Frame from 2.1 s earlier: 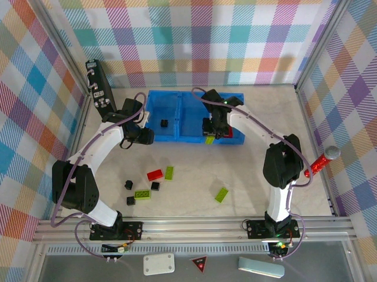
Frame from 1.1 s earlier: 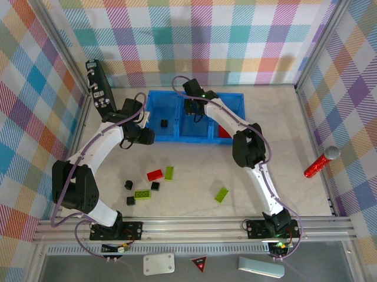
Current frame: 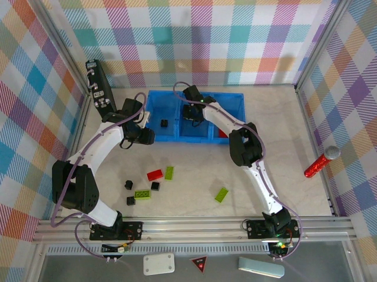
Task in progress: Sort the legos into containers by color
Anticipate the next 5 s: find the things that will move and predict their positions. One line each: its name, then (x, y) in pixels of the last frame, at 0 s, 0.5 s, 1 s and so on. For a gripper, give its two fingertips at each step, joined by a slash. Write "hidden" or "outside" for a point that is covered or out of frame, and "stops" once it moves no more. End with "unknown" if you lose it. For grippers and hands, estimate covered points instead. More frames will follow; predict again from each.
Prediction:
robot's left gripper: (140, 138)/(150, 139) (140, 138)/(150, 140) (140, 138)/(150, 140) (141, 140)/(151, 141) (144, 144)/(154, 145) (143, 160)/(157, 158) (142, 173)/(161, 169) (148, 178)/(164, 174) (149, 178)/(162, 175) (156, 170)/(169, 170) (172, 161)/(180, 169)
robot's right gripper: (187, 116)/(192, 117) (184, 116)/(192, 117) (184, 116)/(192, 117) (186, 120)/(194, 120) (194, 134)/(202, 135) (198, 144)/(207, 144) (202, 153)/(210, 153) (202, 153)/(210, 153) (203, 153)/(211, 153) (200, 154)/(207, 155) (195, 156)/(202, 158)

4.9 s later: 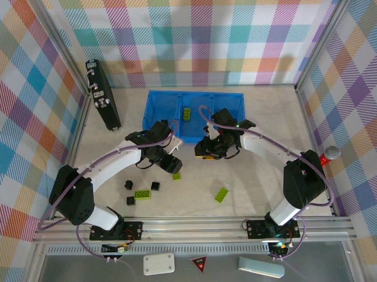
red lego brick: hidden hidden (193, 161) (194, 160) (194, 160) (207, 146) (224, 129) (221, 122) (216, 123) stops
robot's left gripper: (169, 162)/(178, 168) (187, 159)/(191, 170) (192, 156)/(196, 167) (193, 154)/(197, 166) (192, 152)/(197, 167) (180, 147)/(189, 162) (142, 147)/(158, 153) (128, 155)/(146, 157) (127, 159)/(144, 160) (122, 166)/(138, 164) (122, 181)/(136, 176)
robot's right gripper: (196, 156)/(203, 158) (190, 157)/(197, 160) (191, 158)/(196, 161) (190, 157)/(195, 160) (192, 158)/(196, 160) (202, 148)/(206, 149) (224, 127)/(228, 128) (218, 118)/(222, 119) (214, 120)/(220, 122) (213, 120)/(219, 122) (215, 115)/(221, 117)

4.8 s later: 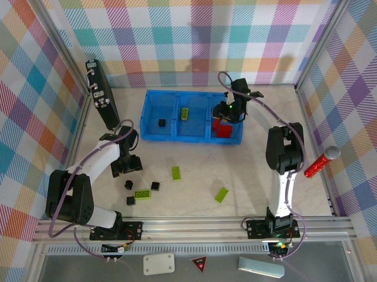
small black lego brick: (128, 185) (129, 185) (133, 184) (135, 182) (137, 174) (140, 157) (146, 139) (151, 121) (154, 120) (155, 122) (155, 123)
robot's left gripper: (121, 174)/(136, 171) (124, 185)/(136, 180) (129, 187)/(137, 183) (132, 186)/(138, 183) (134, 179)/(139, 177) (139, 156)/(143, 155) (147, 131)/(151, 131) (150, 118)/(154, 118) (152, 122)/(156, 122) stops
robot's right gripper: (214, 117)/(220, 119) (216, 114)/(222, 117) (216, 117)/(223, 119) (217, 117)/(223, 120) (220, 121)/(227, 123) (226, 131)/(233, 134) (233, 136)/(240, 139) (236, 140)/(244, 142) stops

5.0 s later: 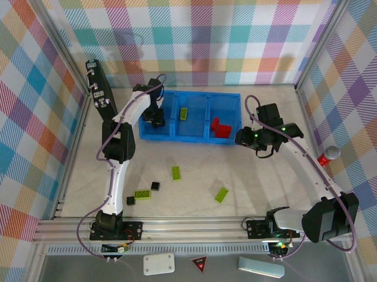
lime green lego brick: (221, 195) (221, 195) (221, 195) (221, 195) (221, 195) (221, 195) (220, 193) (217, 188) (214, 181) (205, 160) (198, 135)
robot's left gripper: (151, 121)/(158, 123) (147, 115)/(154, 116) (138, 129)/(147, 130) (136, 133)/(145, 134) stops
robot's right gripper: (237, 140)/(245, 143) (232, 148)/(240, 150) (222, 162)/(232, 165) (218, 179)/(228, 184) (218, 189)/(227, 195) (217, 191)/(227, 197) (218, 193)/(226, 198) (219, 192)/(226, 196) (209, 177)/(217, 179) (202, 160)/(210, 160) (194, 132)/(202, 132)

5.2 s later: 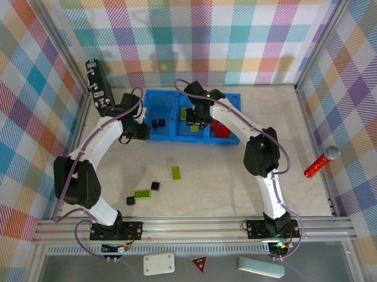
lime green lego brick: (195, 125) (192, 118) (189, 113) (190, 115) (190, 115) hidden hidden (190, 115) stops
robot's left gripper: (137, 135)/(146, 136) (138, 136)/(146, 136) (138, 136)/(146, 137) (138, 137)/(146, 137) (139, 137)/(147, 138) (140, 139)/(148, 139) (146, 140)/(154, 140) (146, 139)/(153, 139) (140, 136)/(147, 136) stops
robot's right gripper: (191, 123)/(198, 123) (188, 115)/(194, 115) (186, 111)/(192, 111) (186, 111)/(194, 112) (185, 110)/(194, 111) (181, 112)/(190, 112) (182, 136)/(192, 135) (179, 161)/(189, 160) (173, 169)/(183, 168) (170, 172)/(181, 171) (172, 174)/(181, 173)

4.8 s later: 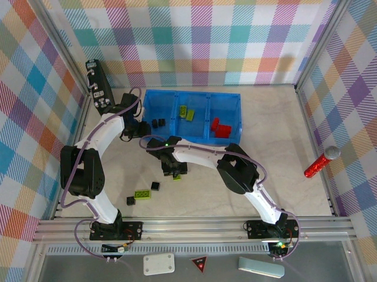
lime green lego brick: (176, 173) (176, 173) (174, 171) (174, 163) (181, 149) (187, 133) (191, 124) hidden hidden hidden (197, 116)
robot's right gripper: (171, 173)/(181, 172) (173, 174)/(180, 173) (171, 172)/(179, 171) (170, 163)/(178, 162) (177, 146)/(185, 145) (183, 128)/(191, 128) (187, 119)/(194, 119) (189, 112)/(195, 112) (194, 113)/(201, 113) (194, 113)/(202, 113) (191, 110)/(199, 110)

